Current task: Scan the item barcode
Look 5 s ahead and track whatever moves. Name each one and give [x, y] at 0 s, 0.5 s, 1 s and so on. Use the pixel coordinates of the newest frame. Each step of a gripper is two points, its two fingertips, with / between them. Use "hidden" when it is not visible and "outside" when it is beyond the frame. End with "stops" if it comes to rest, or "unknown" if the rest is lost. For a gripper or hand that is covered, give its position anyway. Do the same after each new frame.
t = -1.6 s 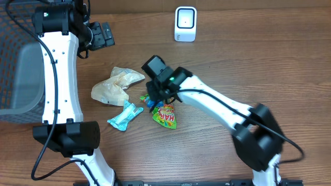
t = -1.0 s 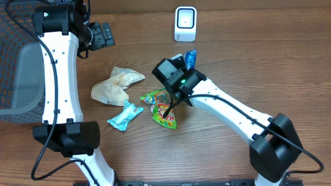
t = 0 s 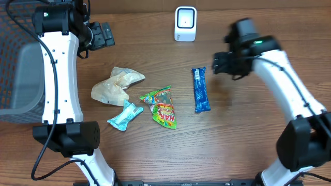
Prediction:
blue Oreo packet: [201, 89] [201, 89] [201, 89] [201, 90] [208, 86] [218, 83] [229, 88] [229, 88] [229, 88] [229, 88] [224, 85]
robot's right gripper: [212, 71]/[230, 71] [206, 87]/[218, 90] [203, 92]/[212, 93] [201, 95]/[202, 95] [214, 94]/[214, 94] [220, 95]/[225, 92] [193, 100]/[204, 93] [218, 87]/[230, 85] [221, 94]/[231, 91] [223, 92]/[232, 88] [229, 92]/[230, 91]

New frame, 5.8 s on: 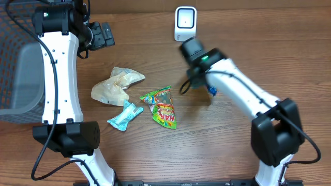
blue Oreo packet: [206, 75] [195, 58] [193, 50] hidden [189, 21] [185, 25] [184, 25] [182, 25] [176, 40] [178, 63] [248, 71]
robot's right gripper: [204, 76]/[205, 76] [198, 62]/[199, 62] [196, 55]/[196, 54] [200, 31]/[201, 30] [183, 26]/[183, 27] [184, 27]/[184, 27] [183, 25]/[183, 25] [182, 26]/[182, 26] [174, 43]/[174, 43] [176, 65]/[177, 65] [247, 69]/[248, 68]

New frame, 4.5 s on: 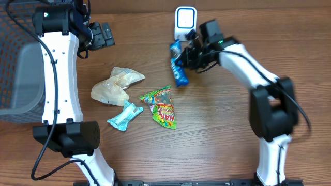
blue Oreo packet: [178, 63] [248, 71] [257, 77] [267, 83] stops
green Haribo bag: [161, 106] [161, 106] [161, 106] [161, 106] [161, 106] [161, 106] [161, 106] [161, 107] [160, 107] [165, 99] [184, 79]
robot's right gripper: [176, 65]/[177, 65] [247, 69]/[248, 68] [273, 82]/[274, 82] [269, 82]/[286, 82] [240, 58]/[252, 61] [181, 82]/[196, 81] [162, 101]/[176, 100] [156, 99]/[172, 99] [154, 109]/[164, 107] [164, 98]/[164, 98] [190, 74]/[190, 74]

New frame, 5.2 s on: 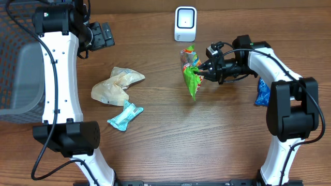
green Haribo bag: [191, 71] [196, 85] [200, 99] [203, 104] [204, 104] [203, 104] [194, 102] [185, 99] [191, 94] [202, 81] [212, 76]
robot's right gripper: [193, 73]/[193, 73] [198, 90]/[198, 90] [206, 102]/[207, 101] [200, 94]/[213, 92] [181, 89]/[195, 84] [185, 101]/[202, 89] [197, 97]/[197, 97] [177, 89]/[177, 89] [184, 80]/[184, 80] [197, 66]/[197, 66] [213, 58]/[213, 58]

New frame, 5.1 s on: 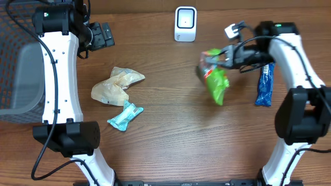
green Haribo bag: [214, 75] [180, 93] [177, 99] [177, 99] [177, 99] [176, 99] [177, 97] [177, 93] [183, 88] [192, 84] [195, 91]
robot's right gripper: [206, 62]/[206, 62] [175, 83]/[176, 83] [184, 86]/[188, 87] [168, 105]/[179, 98] [172, 111]/[182, 101] [167, 117]/[175, 106] [172, 116]/[182, 104] [187, 102]/[187, 102] [171, 101]/[172, 101] [190, 84]/[190, 84] [194, 99]/[200, 102]

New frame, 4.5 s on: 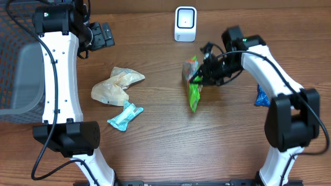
green Haribo bag: [192, 84] [195, 91] [197, 98] [196, 96] [190, 89] [185, 72] [185, 64] [192, 64] [200, 64] [207, 65] [209, 69]
robot's right gripper: [190, 84]/[190, 84] [194, 99]/[200, 102] [201, 85]/[217, 87] [191, 96]/[207, 94] [191, 93]/[191, 93] [182, 70]/[182, 70] [184, 68]/[184, 68] [198, 61]/[198, 61] [201, 60]/[201, 60] [202, 63]/[202, 63] [209, 69]/[209, 69]

